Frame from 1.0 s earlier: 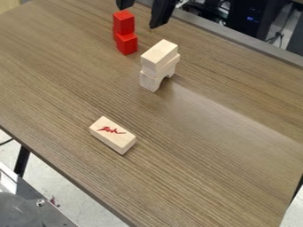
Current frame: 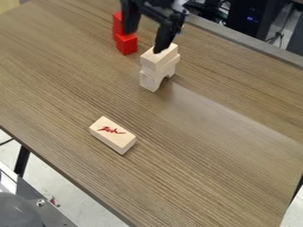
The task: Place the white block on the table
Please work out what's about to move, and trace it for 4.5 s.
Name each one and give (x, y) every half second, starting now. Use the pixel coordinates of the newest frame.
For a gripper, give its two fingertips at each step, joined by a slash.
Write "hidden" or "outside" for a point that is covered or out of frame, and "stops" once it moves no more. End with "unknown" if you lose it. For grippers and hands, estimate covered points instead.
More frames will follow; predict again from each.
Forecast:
plain pale wooden block: (159, 55) (159, 55) (159, 55) (153, 53) (148, 56) (168, 64) (189, 72) (199, 82) (203, 93) (206, 102)
black robot gripper: (127, 34)/(157, 53) (131, 40)/(160, 57) (134, 46)/(162, 62) (136, 50)/(156, 61) (132, 55)/(151, 65) (152, 66)/(172, 77) (171, 77)/(194, 88) (181, 86)/(206, 100) (183, 95)/(211, 113) (186, 102)/(216, 123)

